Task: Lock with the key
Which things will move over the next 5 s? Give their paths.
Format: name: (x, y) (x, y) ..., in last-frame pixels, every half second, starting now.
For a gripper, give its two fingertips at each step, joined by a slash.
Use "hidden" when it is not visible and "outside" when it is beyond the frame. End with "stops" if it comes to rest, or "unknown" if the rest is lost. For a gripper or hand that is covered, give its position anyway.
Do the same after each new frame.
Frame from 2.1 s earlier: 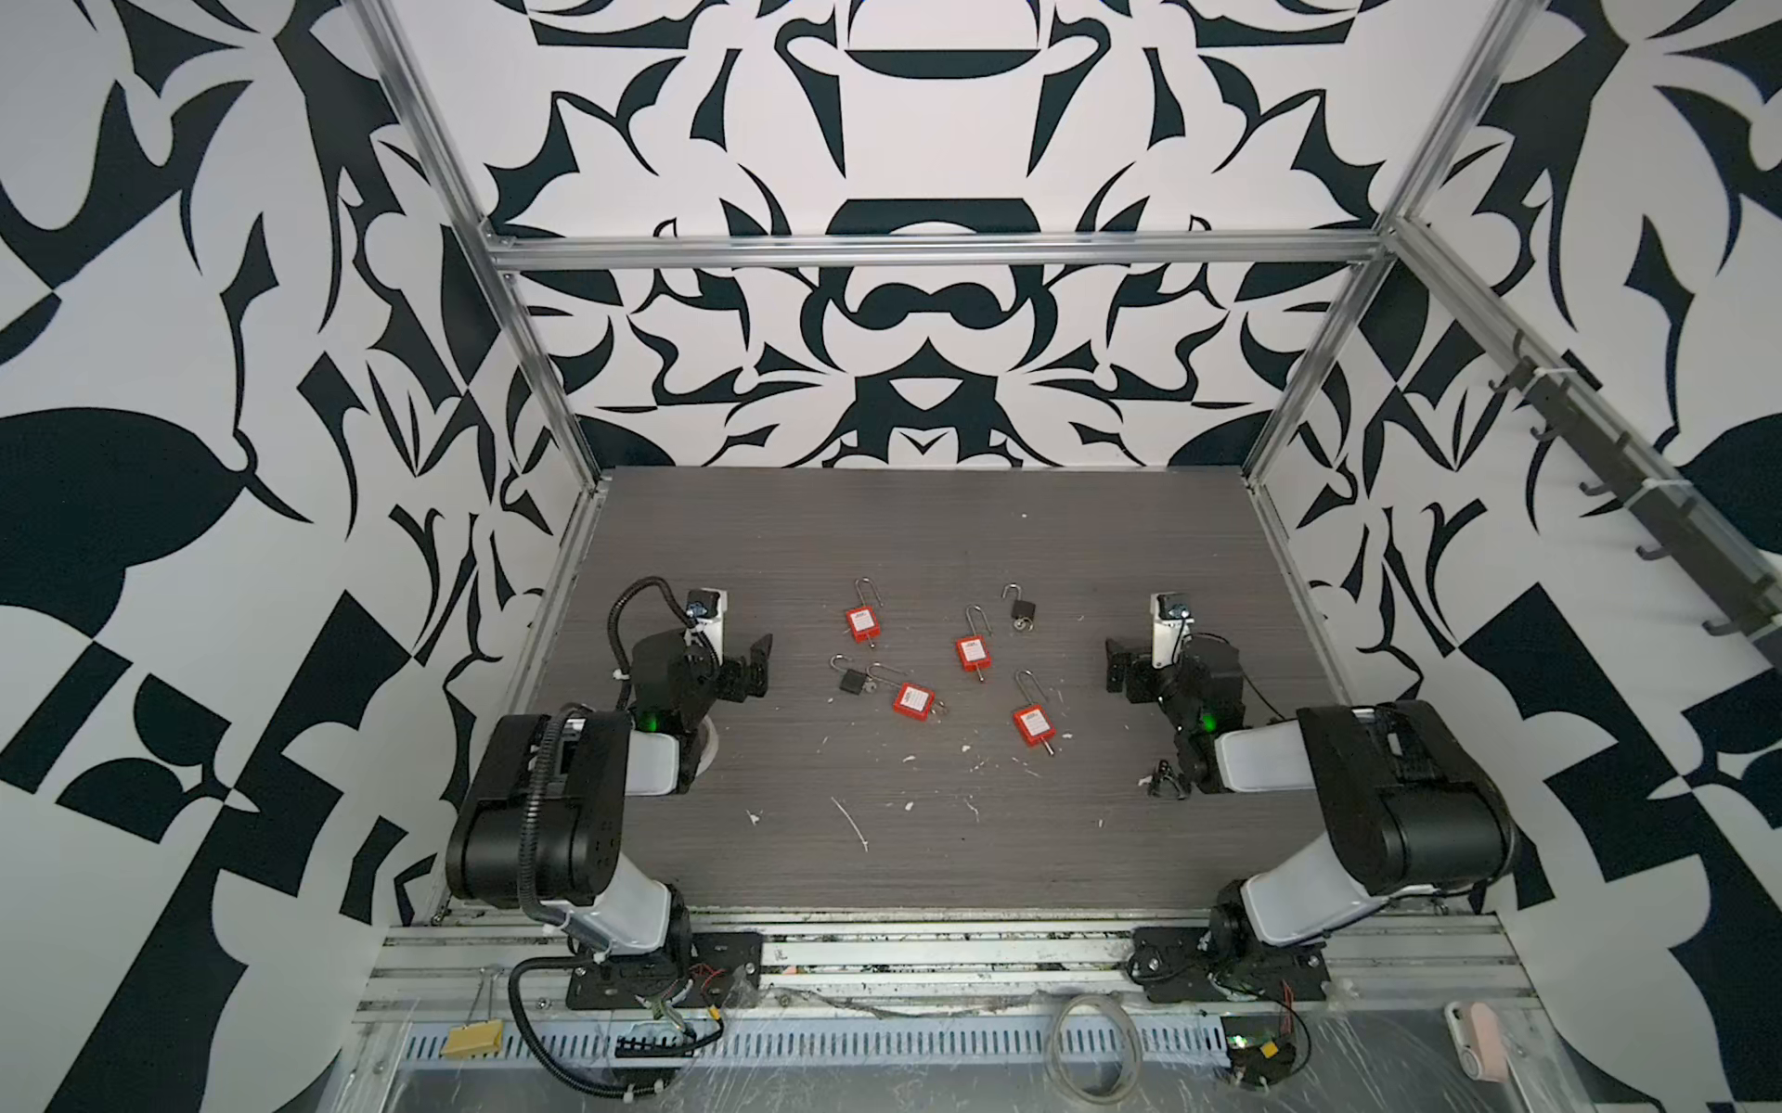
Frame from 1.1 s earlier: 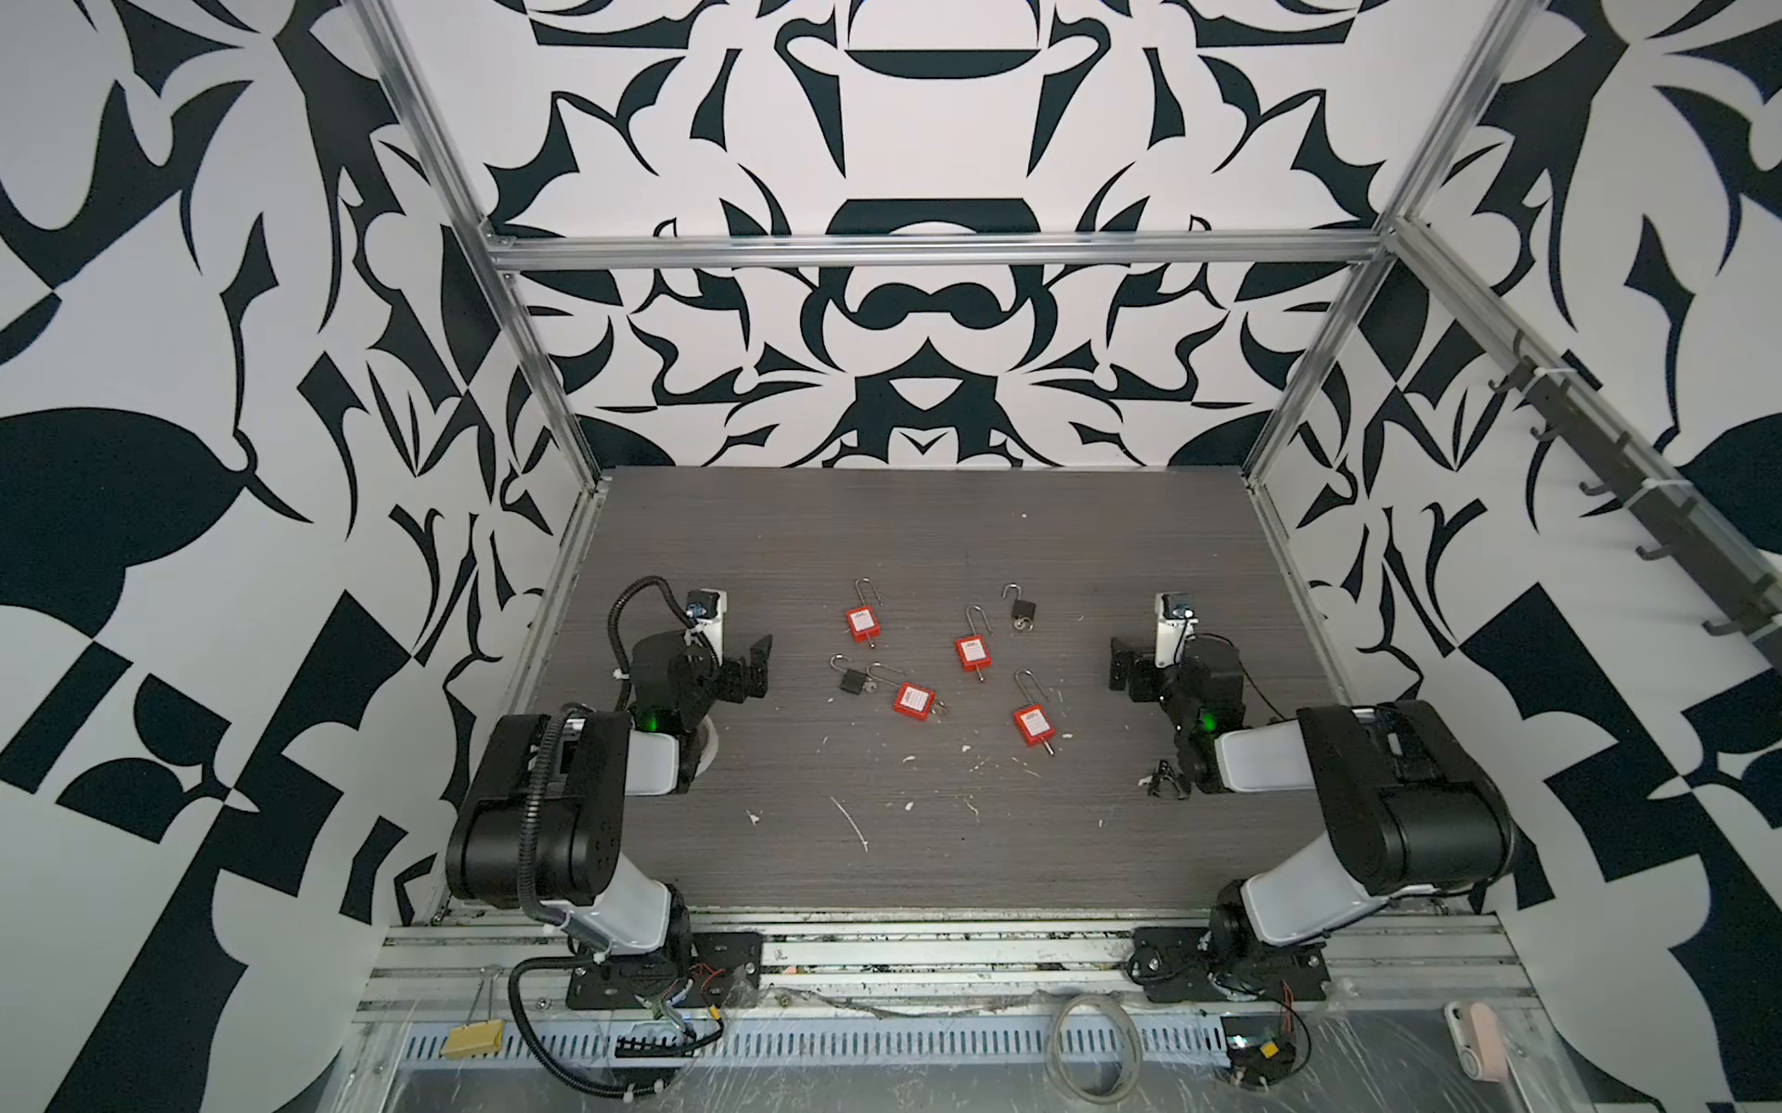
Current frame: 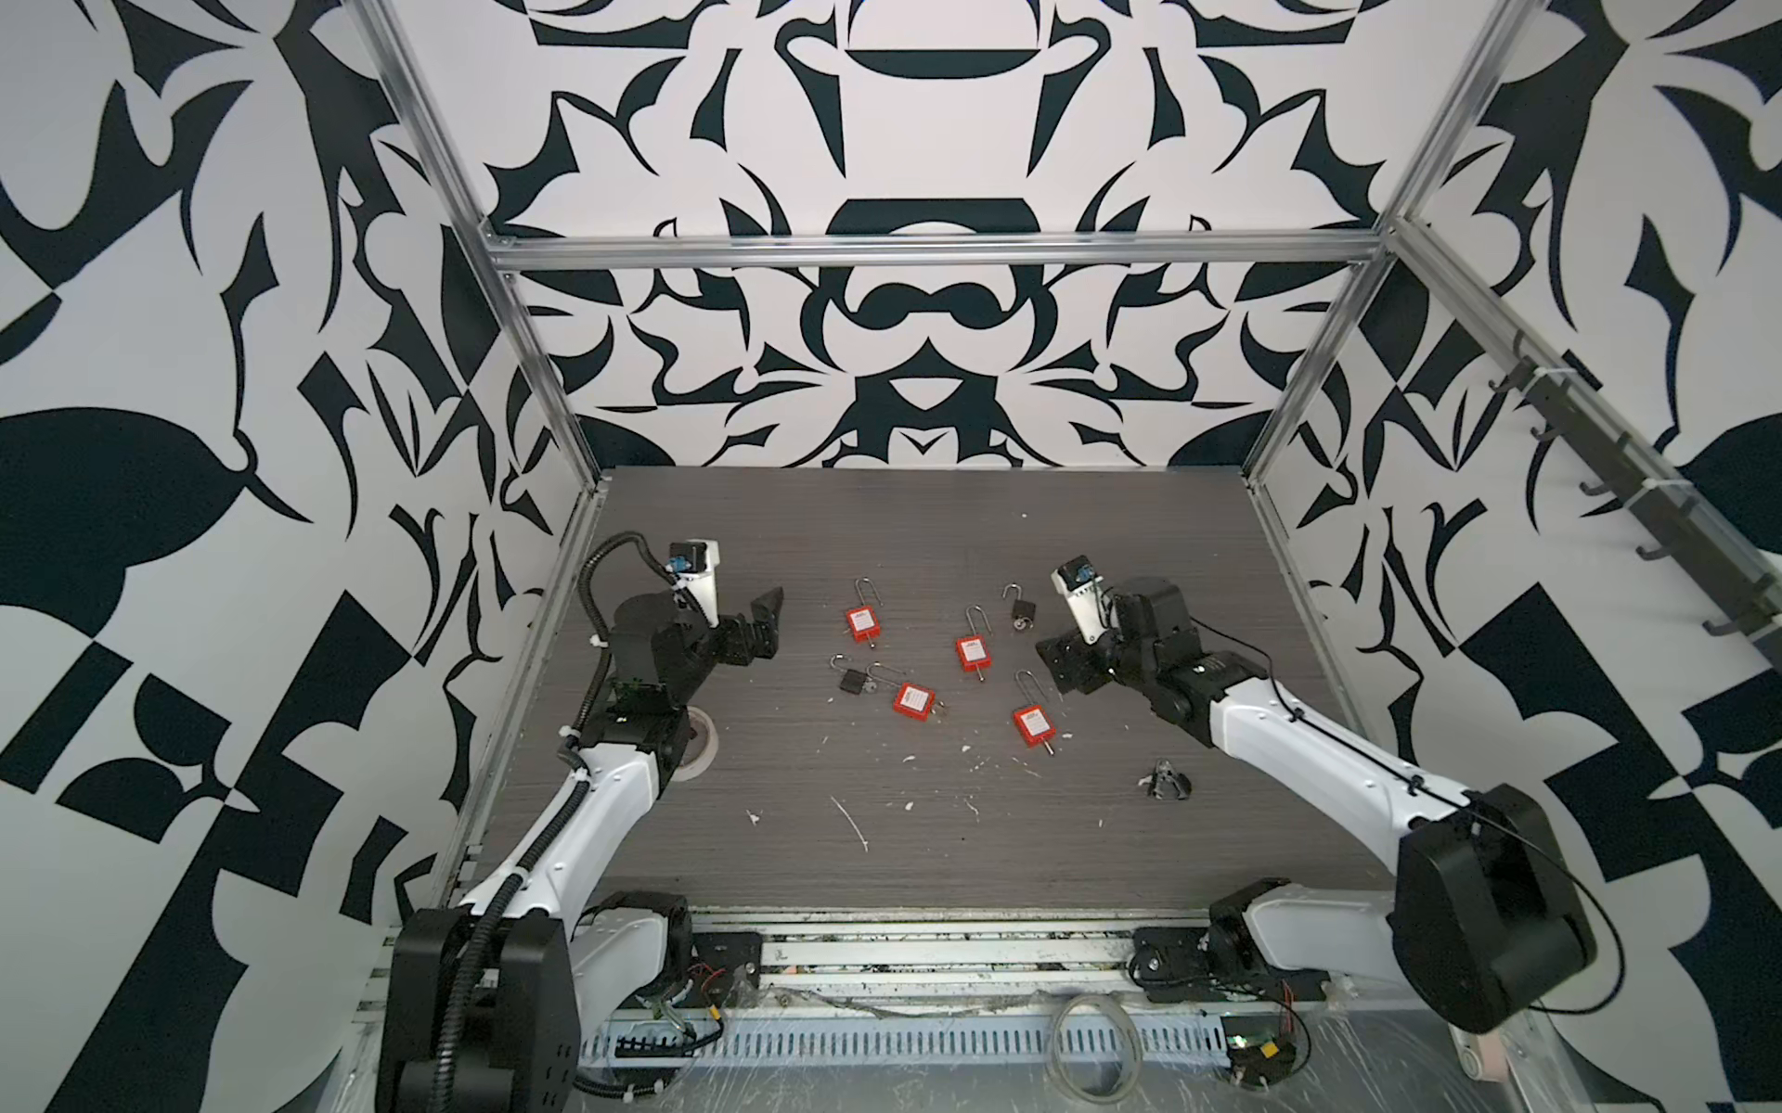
red padlock: (1033, 721) (1033, 721) (1033, 721) hidden hidden hidden (1011, 696) (1003, 710) (995, 724) stops
robot's left gripper: (712, 585)/(780, 591) (776, 606)/(840, 617) (802, 611)/(865, 626) (801, 615)/(865, 629) (801, 618)/(864, 632) (801, 621)/(864, 636) (826, 617)/(881, 647) (902, 633)/(923, 686) (936, 667)/(938, 723) (958, 694)/(958, 732) (964, 705)/(964, 716)
robot's right gripper: (1042, 647)/(1094, 619) (1024, 709)/(1065, 677) (1015, 720)/(1055, 692) (1021, 730)/(1059, 710) (1023, 734)/(1052, 719) (1019, 731)/(1042, 718) (1009, 709)/(1026, 687) (1013, 729)/(1021, 700) (1007, 750)/(1009, 720) stops

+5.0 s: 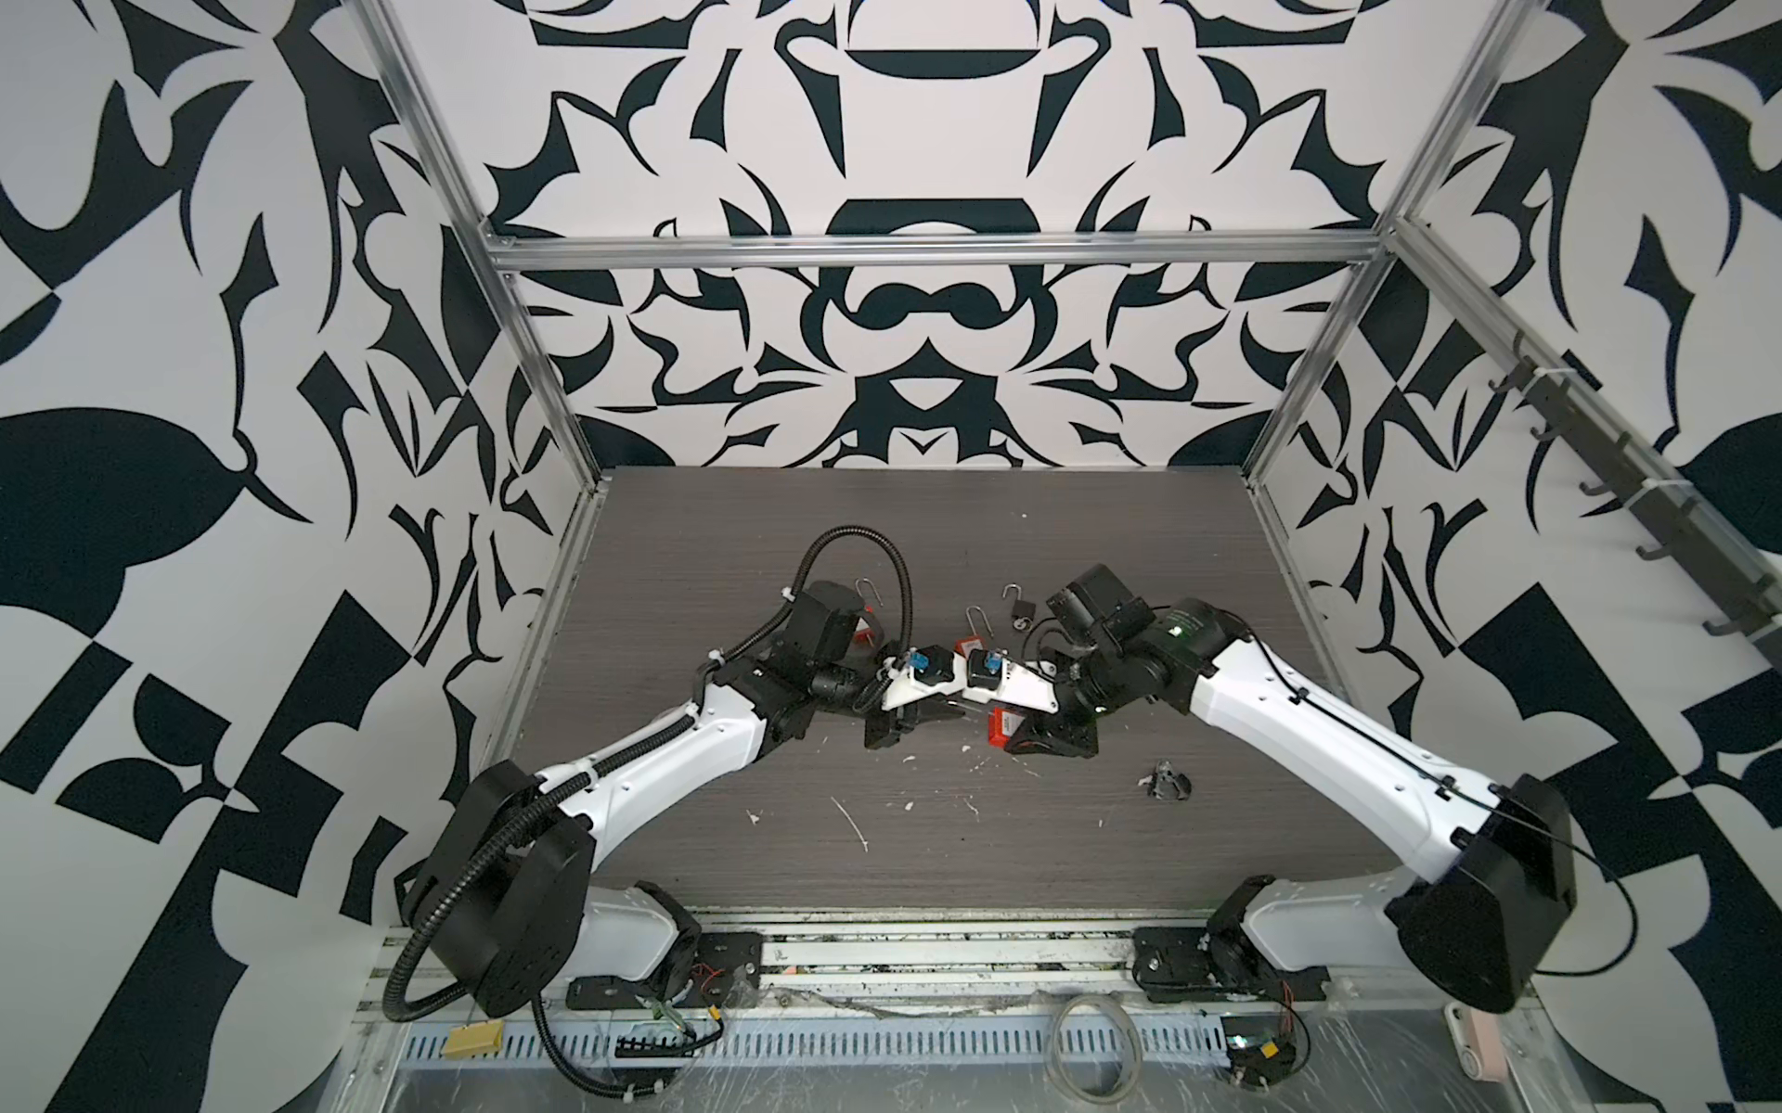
robot's left gripper: (964, 705)/(964, 716) (964, 713)/(964, 716) (972, 719)/(972, 723) (976, 717)/(976, 720) (972, 709)/(972, 731) (976, 733)/(976, 736) (993, 738)/(993, 741) (1000, 736)/(1000, 739) (983, 715)/(983, 717) stops
robot's right gripper: (1009, 747)/(1010, 716) (1011, 750)/(1011, 702) (1018, 750)/(1018, 688) (1015, 741)/(1014, 720) (1018, 747)/(1017, 730) (1019, 751)/(1018, 734) (1027, 757)/(1025, 740) (1020, 752)/(1018, 735) (1001, 738)/(1001, 706) (1051, 728)/(1053, 688) (1040, 733)/(1042, 706)

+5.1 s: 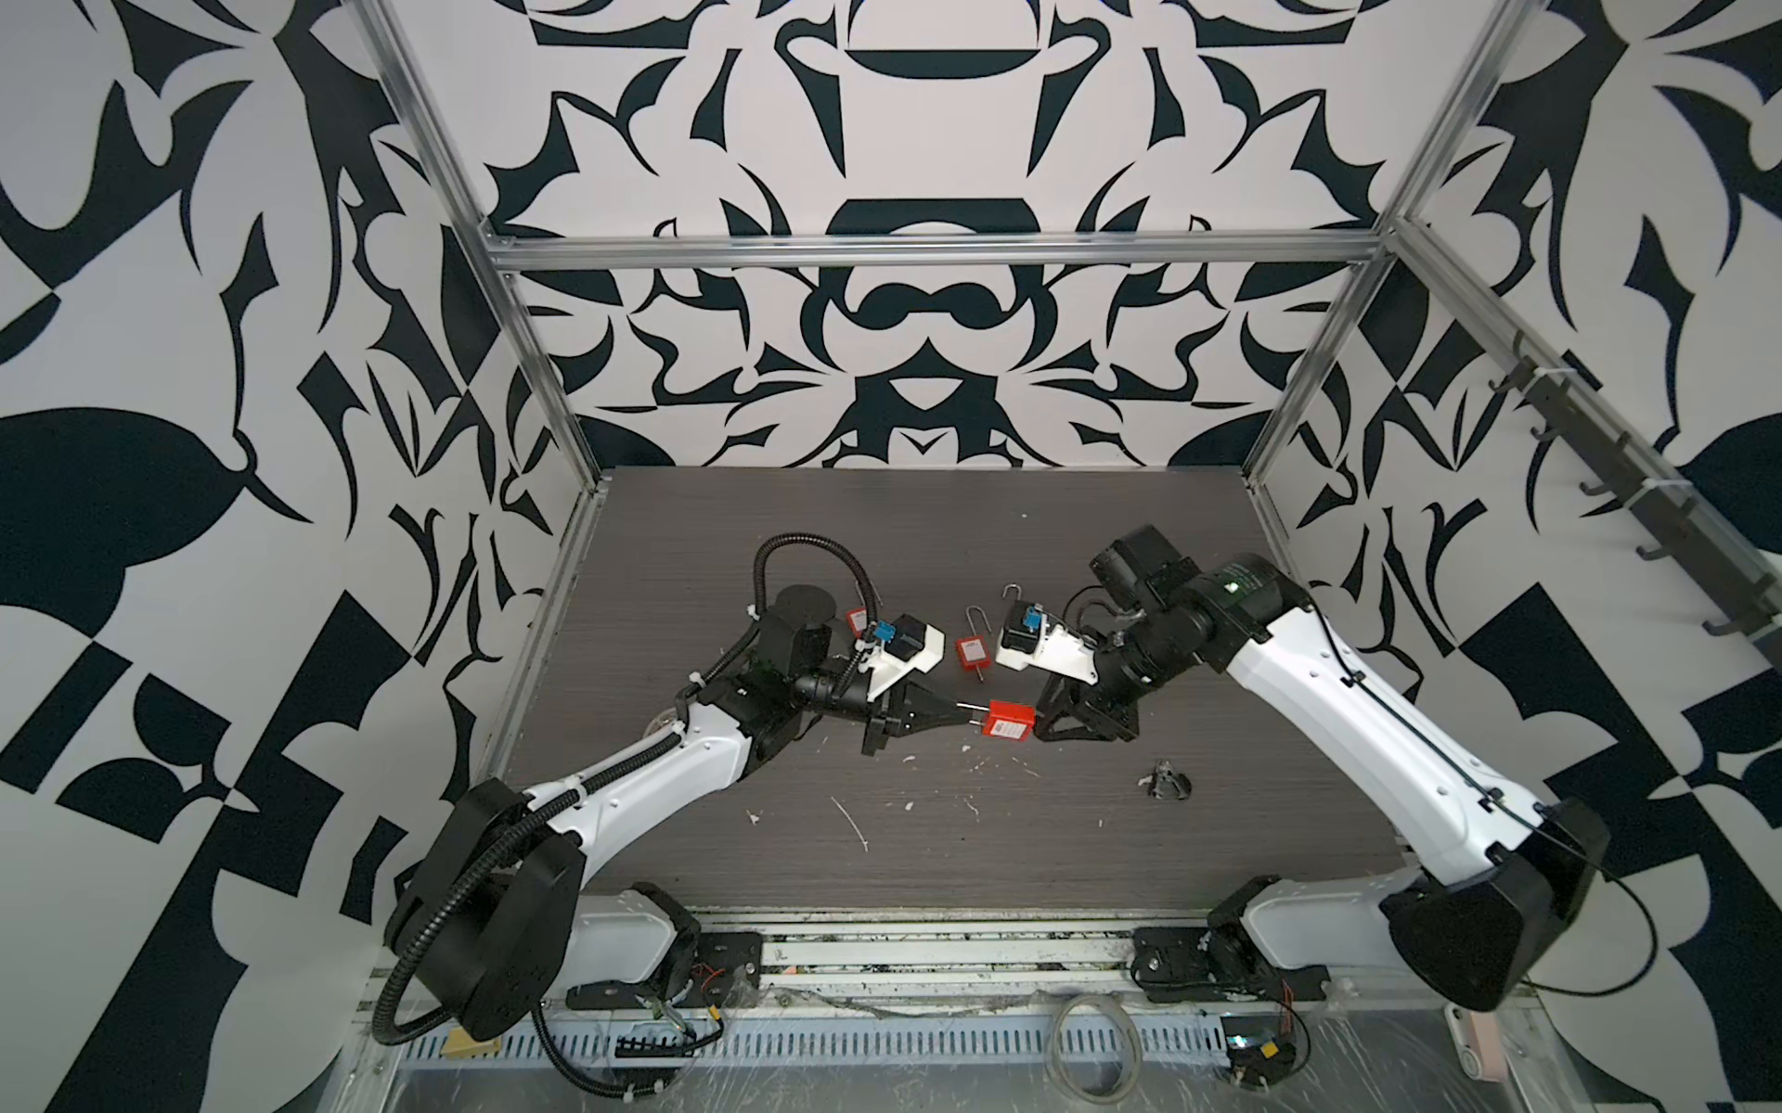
red padlock: (1002, 718) (1007, 718) (1010, 718) (1009, 723) (1005, 727) (985, 709) (997, 690) (1015, 733) (1026, 744) stops
small key: (1044, 726) (1049, 726) (1052, 728) (1052, 733) (1051, 737) (1046, 728) (1096, 676) (1112, 670) (1122, 672) stops
robot's left gripper: (970, 713)/(970, 716) (976, 713)/(975, 716) (979, 713)/(978, 716) (980, 714)/(980, 717) (969, 716)/(969, 719) (948, 707)/(947, 710) (969, 677)/(969, 679) (1000, 718)/(1001, 720) (1018, 728)/(1018, 729) (1026, 719)/(1029, 728) (1021, 677)/(1030, 698)
robot's right gripper: (1039, 737)/(1040, 712) (1041, 743)/(1042, 720) (1048, 734)/(1049, 701) (1051, 737)/(1051, 730) (1046, 741)/(1046, 738) (1064, 743)/(1064, 741) (1112, 686)/(1113, 685) (1128, 682)/(1130, 680) (1130, 700)/(1132, 698) (1143, 684)/(1144, 683) (1135, 675)/(1137, 674)

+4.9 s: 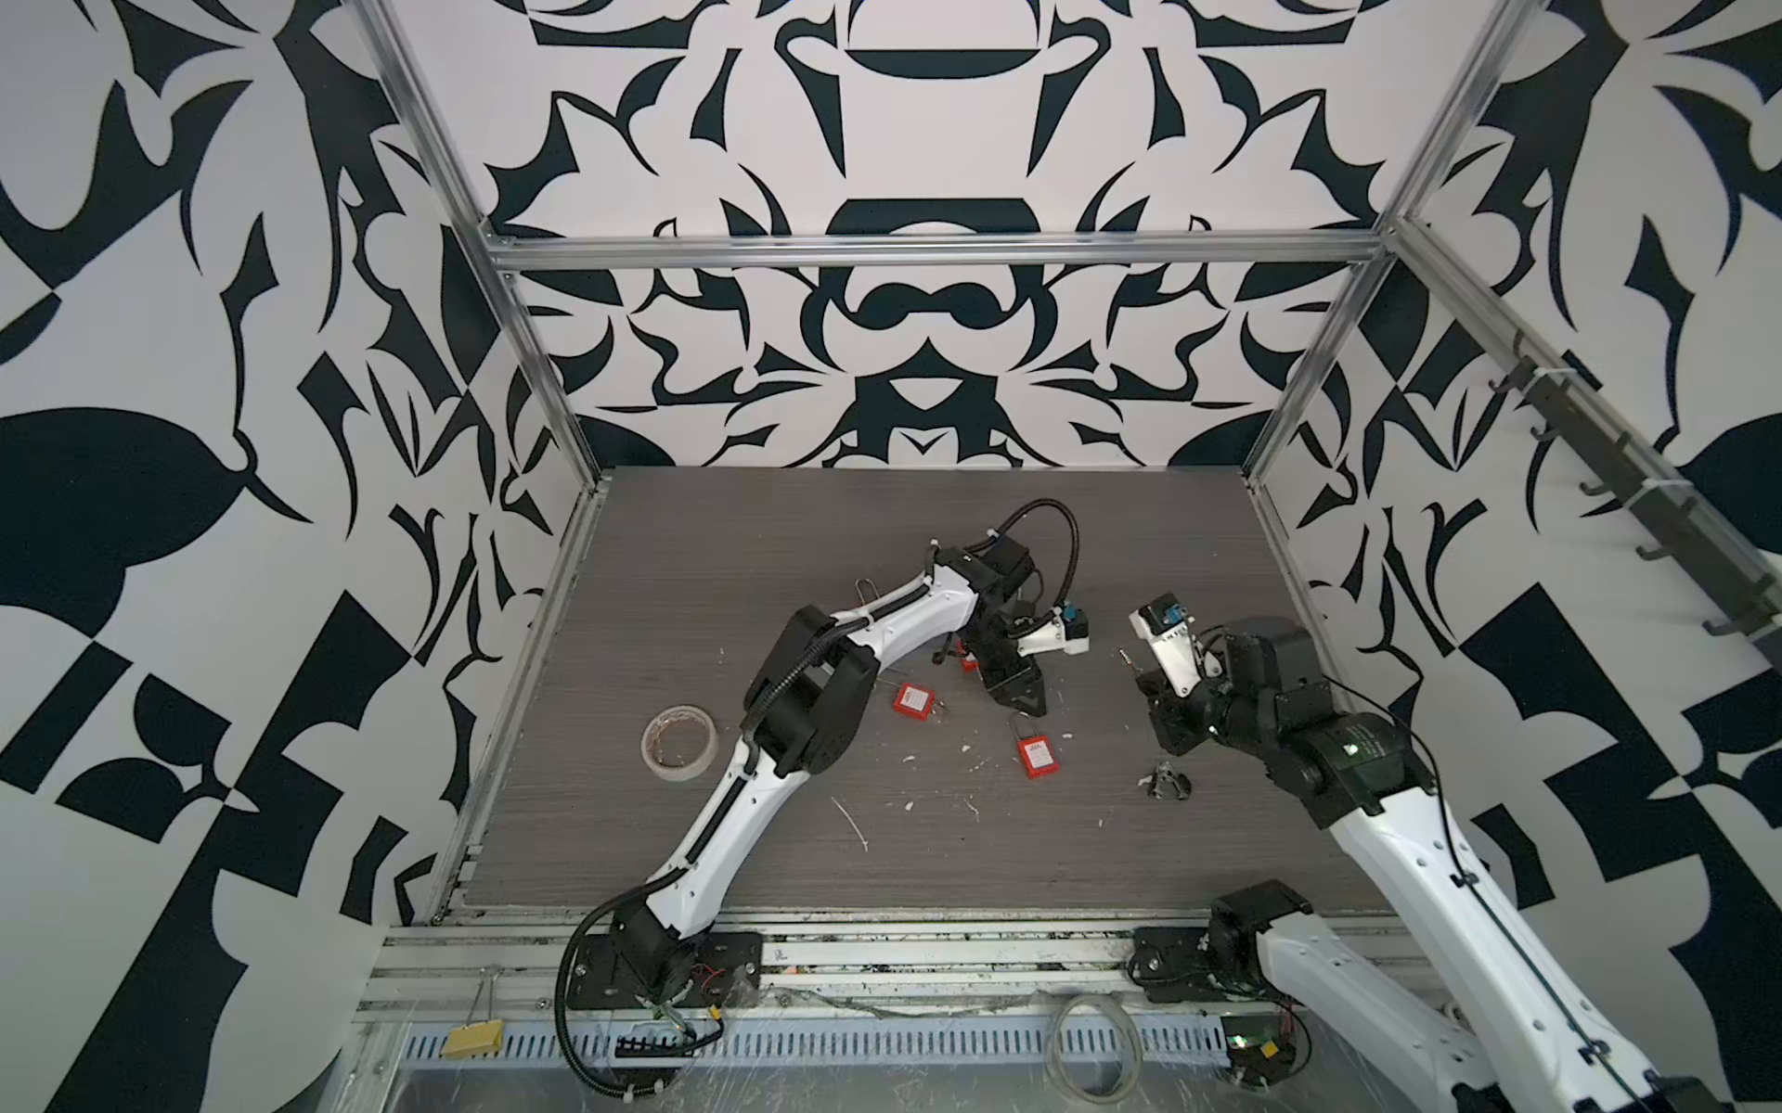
red padlock: (972, 648) (972, 648) (972, 648) (972, 648) (972, 648) hidden hidden hidden (978, 657) (996, 717) (998, 731)
small key: (1131, 665) hidden hidden hidden (1066, 760) (1066, 760) (1066, 760) (1066, 760) (1066, 760) hidden hidden
robot's left gripper: (1035, 693)/(1041, 711) (940, 637)/(955, 661) (894, 668)/(913, 695) (886, 681)/(905, 707) (874, 664)/(899, 689) (860, 660)/(892, 688) (867, 662)/(897, 696) (865, 660)/(894, 696) (891, 653)/(910, 699) (928, 667)/(932, 712) (940, 675)/(944, 713)
robot's right gripper: (1140, 682)/(1142, 681) (1104, 704)/(1105, 703) (1072, 747)/(1074, 747) (1061, 755)/(1086, 751) (1022, 683)/(1065, 673) (960, 667)/(1001, 656) (954, 663)/(992, 654) (961, 665)/(985, 658) (977, 678)/(997, 661) (1006, 744)/(1016, 716) (1007, 764)/(1013, 735)

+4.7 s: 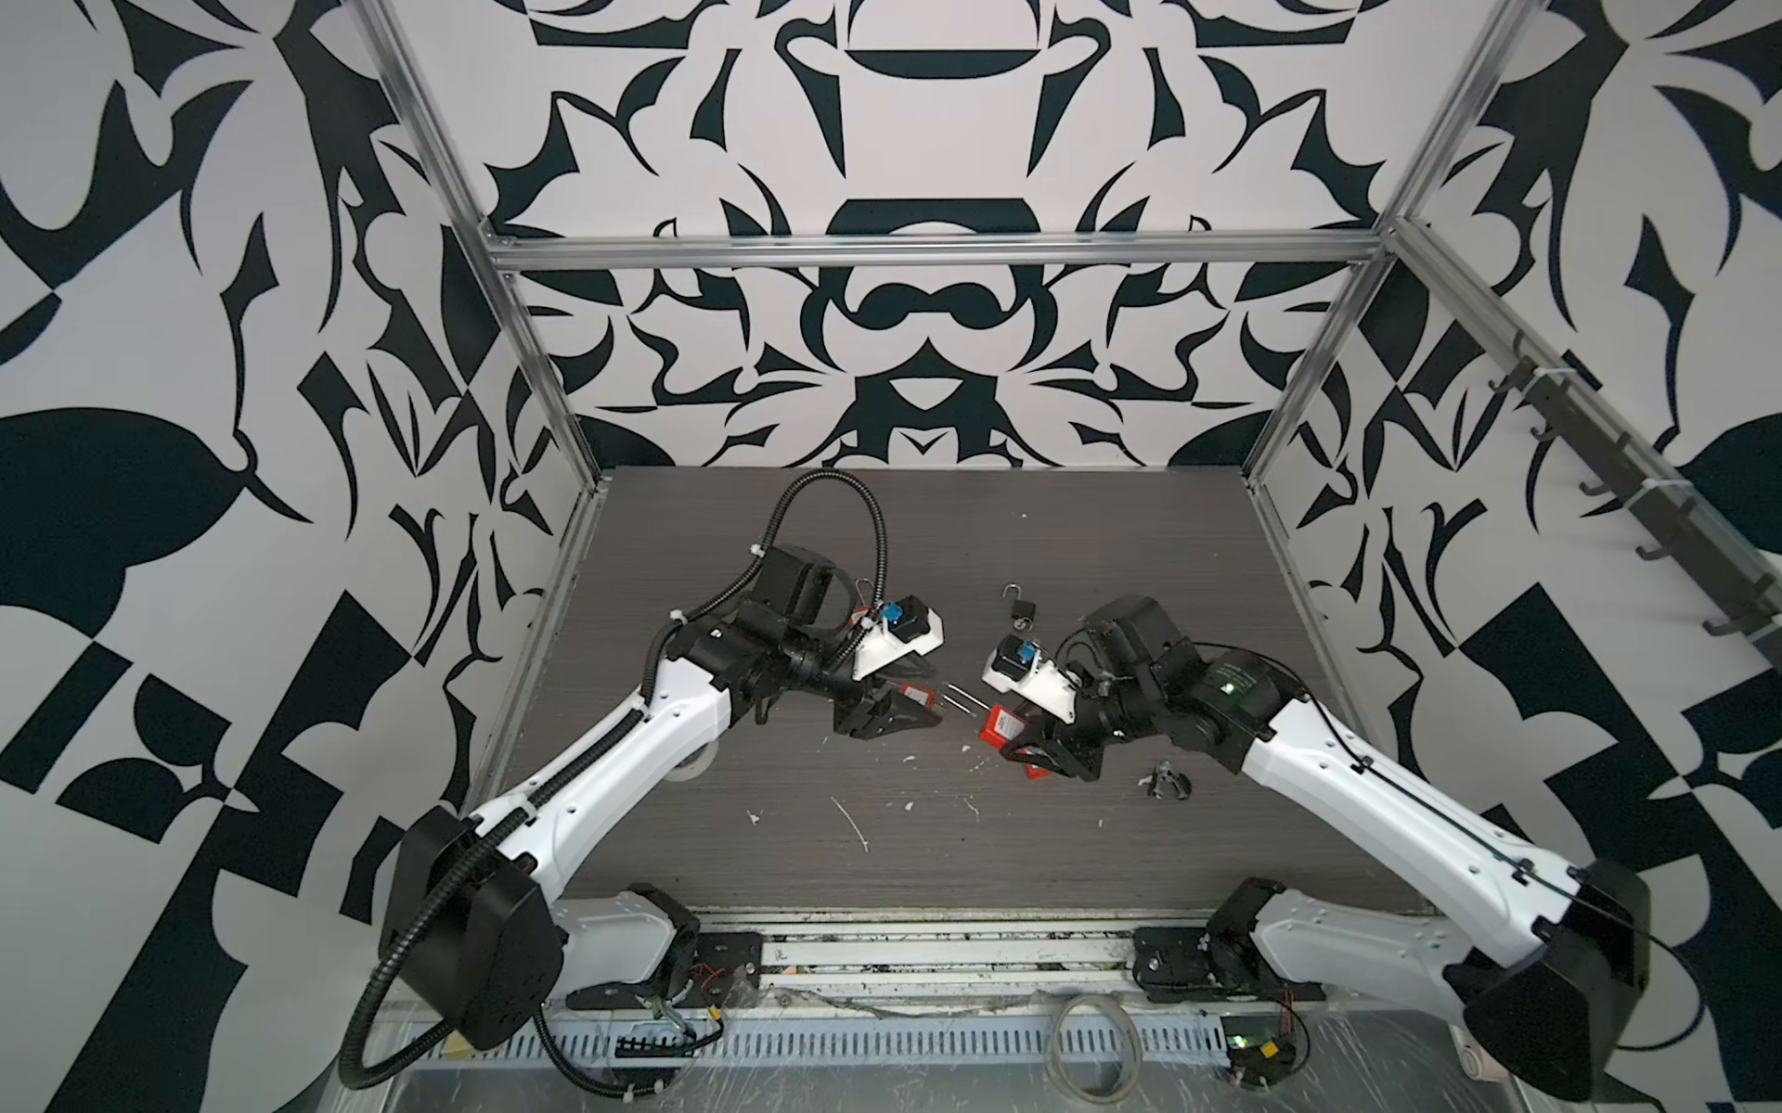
red padlock: (994, 723) (1001, 737) (1005, 744) (1008, 748) (1008, 757) (1003, 753) (1000, 751) (996, 751) (995, 749) (1002, 743) (1016, 716)
robot's left gripper: (933, 674)/(937, 719) (948, 689)/(951, 720) (957, 713)/(957, 717) (964, 727)/(963, 730) (961, 741)/(961, 744) (963, 739)/(963, 741) (955, 727)/(952, 752) (953, 740)/(953, 746) (957, 739)/(957, 742) (977, 739)/(977, 742) (989, 717)/(989, 720)
robot's right gripper: (1004, 752)/(1012, 724) (1009, 768)/(1015, 740) (1011, 771)/(1017, 742) (1009, 785)/(1017, 713) (1012, 788)/(1014, 744) (1010, 772)/(1011, 754) (1005, 765)/(1005, 748) (1003, 765)/(1004, 748) (999, 760)/(1000, 743) (1006, 756)/(1007, 739) (989, 735)/(989, 707)

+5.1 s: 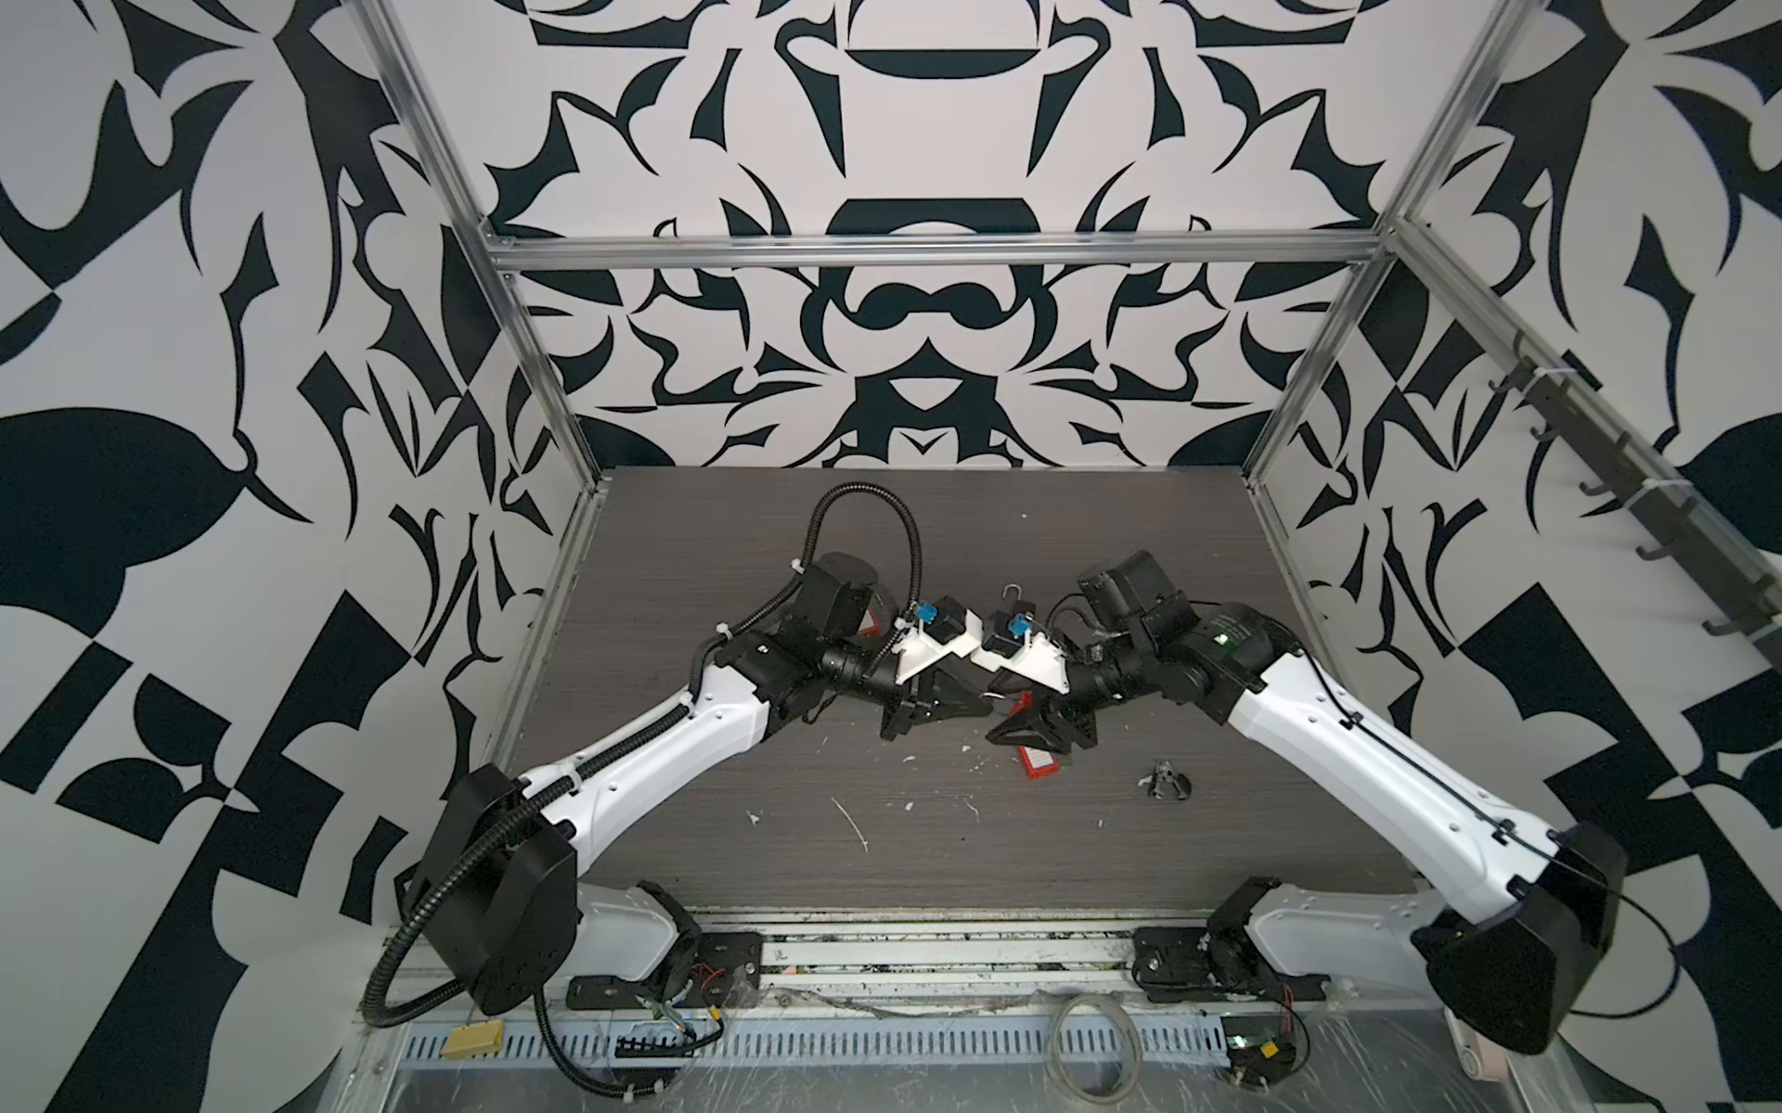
red padlock: (1019, 710) (1030, 726) (1030, 726) (1034, 728) (1036, 731) (1034, 737) (1033, 742) stops
robot's right gripper: (988, 738)/(989, 693) (1033, 704)/(1043, 650) (1076, 776)/(1085, 724) (1064, 761)/(1074, 712) (1059, 750)/(1071, 696) (1073, 769)/(1077, 720) (1062, 760)/(1062, 754) (1065, 759)/(1065, 756) (1061, 751)/(1061, 748) (1064, 755)/(1064, 752) (1055, 770)/(1055, 768)

